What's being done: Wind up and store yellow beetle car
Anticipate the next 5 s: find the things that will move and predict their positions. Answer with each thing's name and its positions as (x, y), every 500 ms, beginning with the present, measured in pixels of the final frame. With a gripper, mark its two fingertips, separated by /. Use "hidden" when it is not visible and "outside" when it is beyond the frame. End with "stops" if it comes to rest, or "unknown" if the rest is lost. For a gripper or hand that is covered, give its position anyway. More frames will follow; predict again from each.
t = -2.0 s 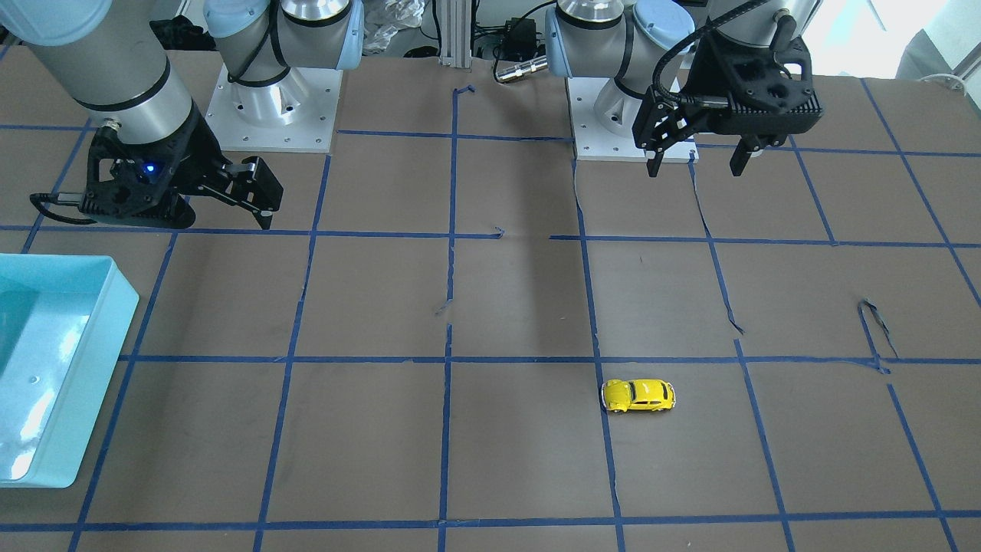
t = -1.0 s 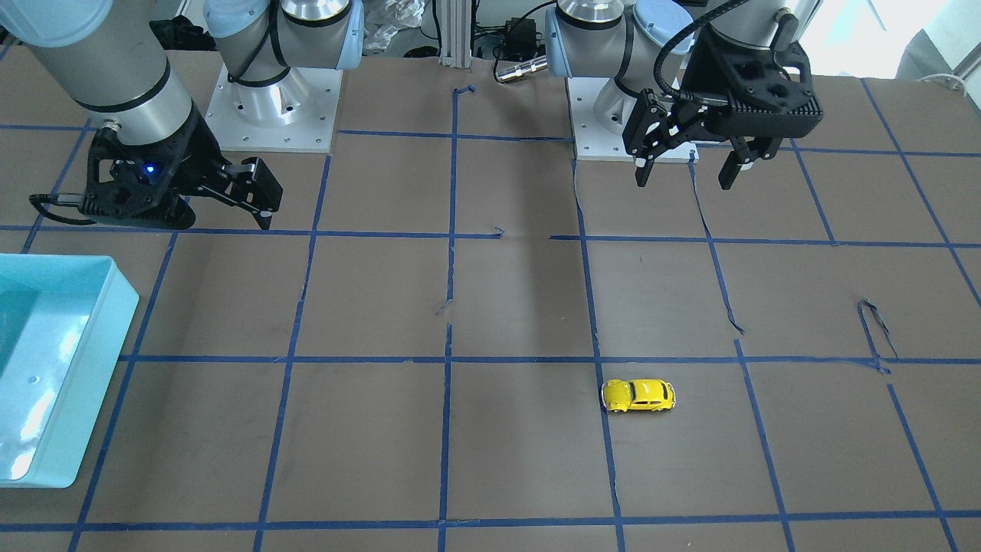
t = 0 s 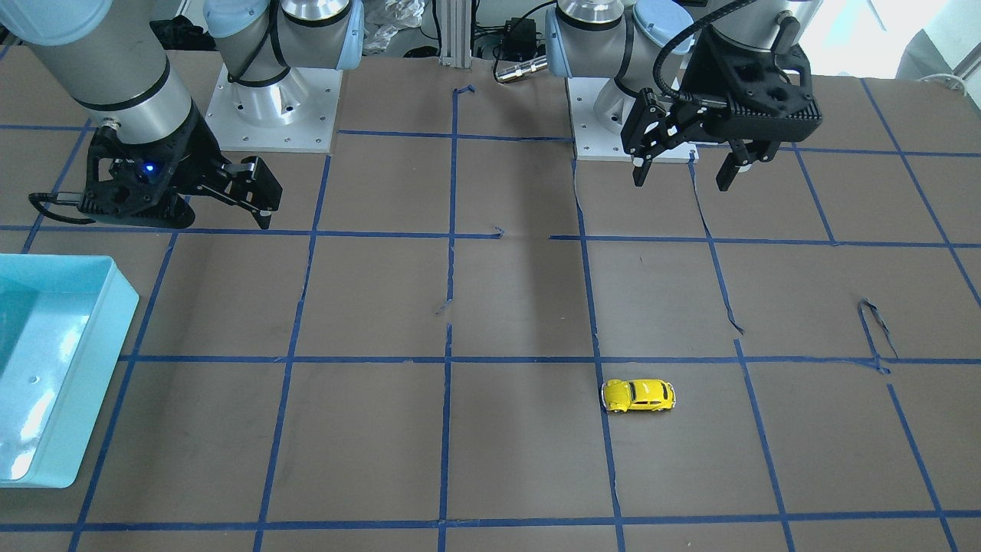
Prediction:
robot's left gripper: (715, 186)/(640, 182) (715, 185)/(639, 180) (715, 189)/(639, 184) (705, 229)/(632, 207) (675, 305)/(629, 255) (649, 369)/(634, 312) (643, 399)/(634, 343) (640, 411)/(631, 357) (646, 414)/(635, 361) (643, 411)/(633, 362) (638, 415)/(629, 369)

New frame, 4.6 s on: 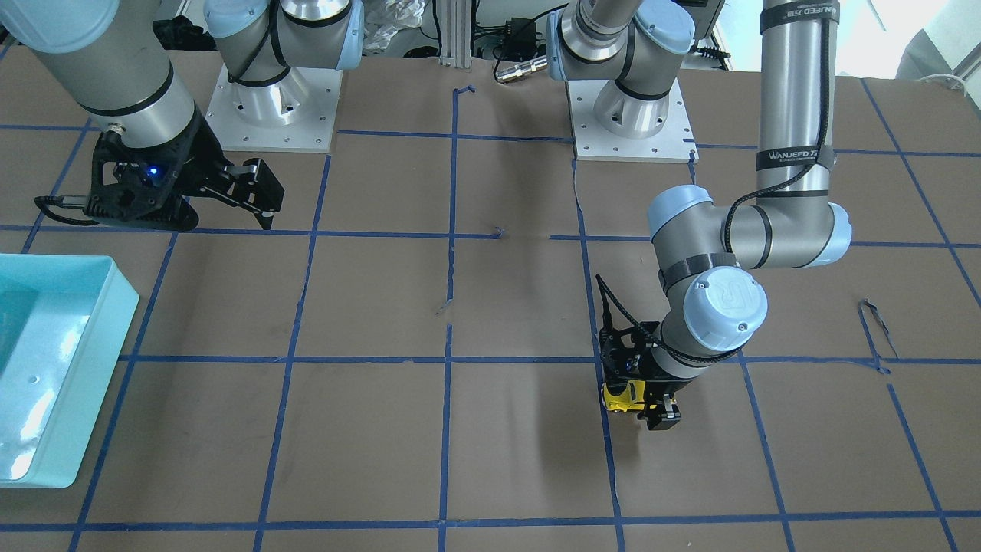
yellow beetle toy car: (638, 396) (638, 396) (638, 396) (643, 396) (661, 396) (678, 396) (697, 395) (716, 394) (736, 393) (744, 393) (749, 393)
robot's left gripper: (643, 413)/(633, 364) (637, 415)/(628, 370) (640, 411)/(632, 373) (642, 404)/(636, 376) (664, 405)/(658, 379) (677, 409)/(671, 383) (699, 410)/(694, 384) (724, 408)/(718, 383) (740, 406)/(734, 381) (749, 406)/(743, 381) (753, 410)/(745, 376)

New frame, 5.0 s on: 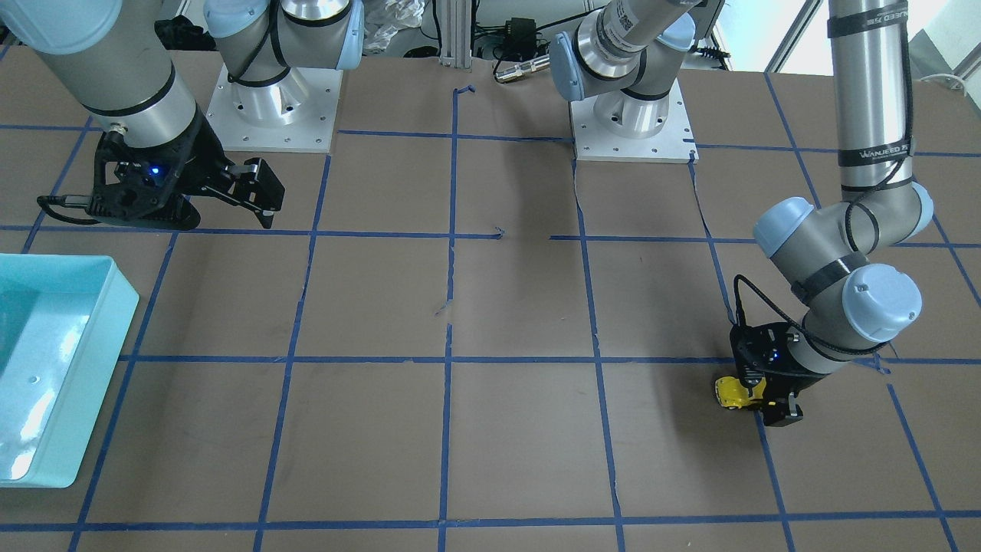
yellow beetle toy car: (750, 393) (578, 391) (406, 389) (234, 388) (157, 389) stops
robot's left gripper: (754, 411)/(745, 375) (757, 413)/(746, 370) (736, 401)/(718, 355) (683, 339)/(645, 295) (676, 262)/(613, 238) (682, 222)/(610, 212) (717, 223)/(640, 217) (722, 222)/(645, 218) stops
robot's right gripper: (268, 222)/(194, 217) (268, 222)/(194, 217) (268, 223)/(194, 219) (266, 235)/(192, 242) (257, 264)/(184, 283) (215, 299)/(147, 335) (168, 320)/(108, 365) (154, 341)/(105, 393) (177, 366)/(139, 421) (165, 360)/(132, 415) (170, 361)/(142, 412)

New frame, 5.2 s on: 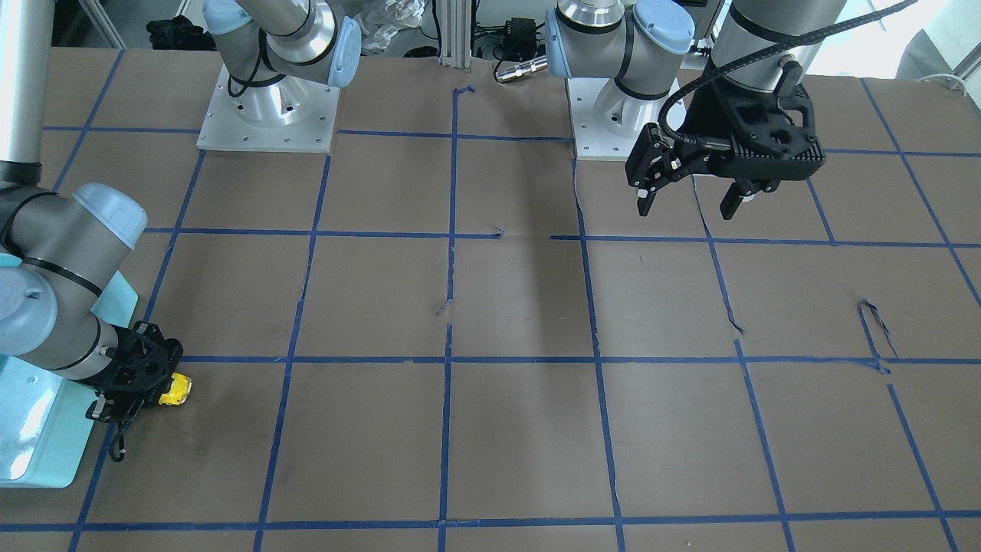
yellow beetle toy car: (150, 389) hidden hidden hidden hidden hidden (19, 374) (23, 373) stops
robot's right gripper: (166, 369)/(147, 405) (157, 373)/(142, 401) (89, 341)/(69, 375) outside outside (13, 351)/outside (26, 357)/(3, 393) outside outside (31, 303)/outside (88, 304)/(15, 288)

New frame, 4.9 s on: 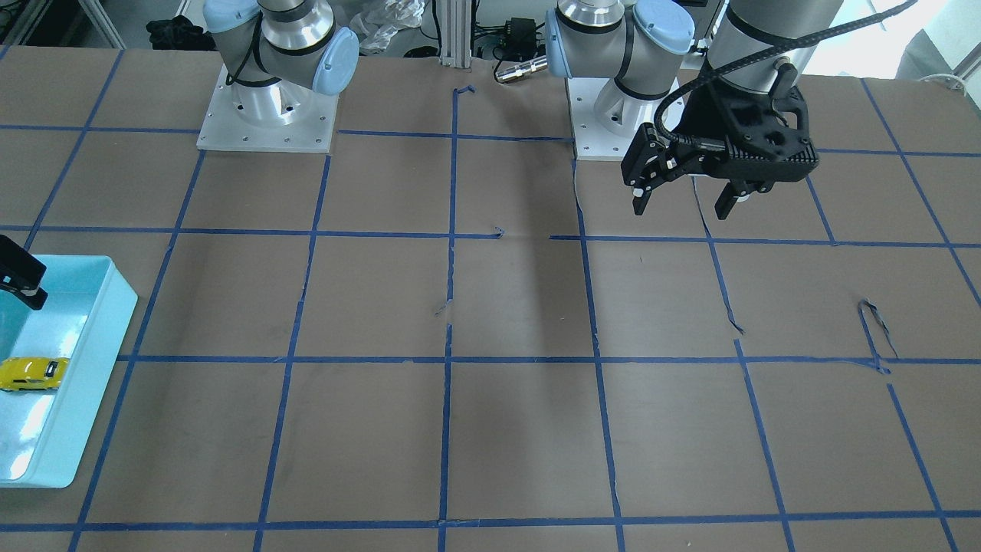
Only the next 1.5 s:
robot's right gripper: (71, 304)/outside (180, 298)/(106, 279) (281, 276)/(207, 263) (291, 259)/(215, 253)

